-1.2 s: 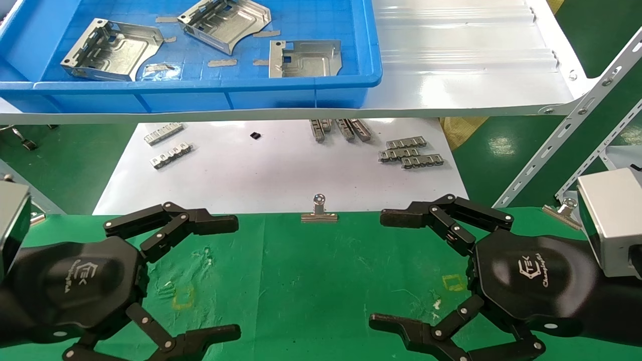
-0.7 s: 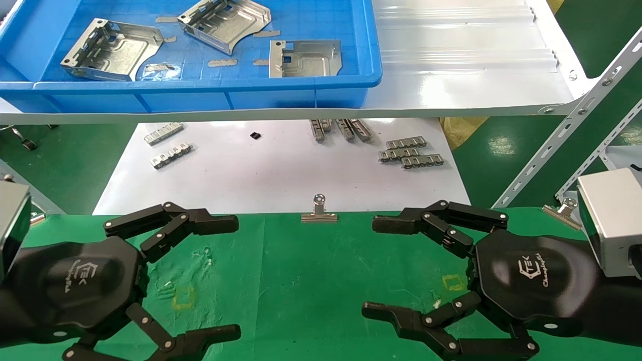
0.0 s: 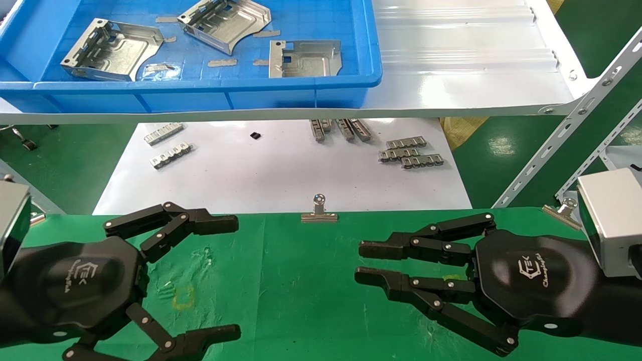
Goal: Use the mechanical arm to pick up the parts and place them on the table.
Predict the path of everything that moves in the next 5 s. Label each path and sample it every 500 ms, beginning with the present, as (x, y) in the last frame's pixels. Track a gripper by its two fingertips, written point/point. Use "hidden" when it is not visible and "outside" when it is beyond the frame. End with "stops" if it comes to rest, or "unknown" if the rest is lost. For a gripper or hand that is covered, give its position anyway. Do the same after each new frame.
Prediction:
silver sheet-metal bracket: (225, 21) (225, 21) (225, 21) (225, 21) (225, 21) (225, 21) (226, 21) (240, 2) (257, 73) (211, 192) (187, 271)
robot's left gripper: (237, 313)/(234, 224) (249, 129)/(229, 69) (225, 7)/outside outside (222, 8)/outside (222, 15)/outside (214, 4)/outside outside (250, 31)/(247, 22) (194, 159)/(192, 150) (188, 248)/(188, 241)
robot's right gripper: (360, 283)/(362, 248) (359, 269)/(359, 261) (359, 267)/(359, 262) (359, 267)/(359, 262) (359, 269)/(359, 260) (360, 285)/(363, 246) (368, 309)/(372, 229) (376, 323)/(379, 220) stops

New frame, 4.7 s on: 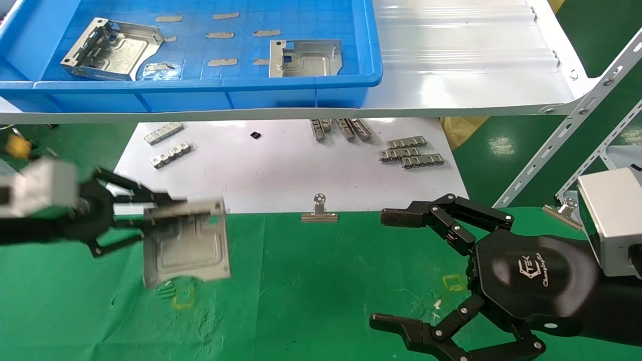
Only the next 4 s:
silver sheet-metal bracket: (187, 242) (188, 291) (188, 310) (188, 305) stops
robot's left gripper: (188, 205)/(187, 197) (190, 265)/(190, 257) (190, 276)/(191, 267) (192, 257)/(191, 236) (192, 257)/(187, 220) (207, 255)/(200, 209) (223, 250)/(213, 200) (232, 258)/(223, 199) (237, 299)/(232, 219)

